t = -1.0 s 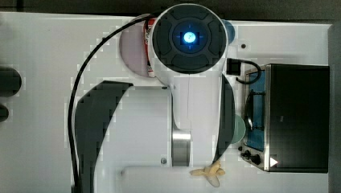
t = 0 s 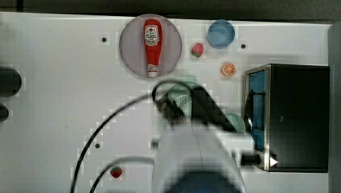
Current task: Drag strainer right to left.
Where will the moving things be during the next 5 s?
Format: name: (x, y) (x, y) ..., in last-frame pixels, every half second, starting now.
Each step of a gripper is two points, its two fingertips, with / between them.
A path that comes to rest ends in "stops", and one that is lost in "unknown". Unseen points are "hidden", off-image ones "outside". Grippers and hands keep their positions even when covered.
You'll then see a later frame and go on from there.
green oval strainer: (185, 115) (185, 115) (185, 115) (178, 115) (167, 115) (155, 116) (141, 114) (126, 111) (111, 107) (96, 110) (77, 109)
robot gripper: (170, 113)/(181, 123) (177, 105)/(192, 109) (170, 102)/(181, 104) (163, 105)/(169, 106) (152, 109)/(157, 110) (139, 110)/(144, 111) (125, 109)/(130, 110) (110, 104)/(115, 105) (94, 100)/(100, 101) (79, 103)/(85, 104) (61, 103)/(66, 104)

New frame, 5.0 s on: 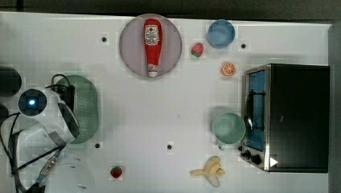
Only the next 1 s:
robot gripper: (59, 103)/(64, 104) (56, 106)/(62, 109) (53, 109)/(60, 113)

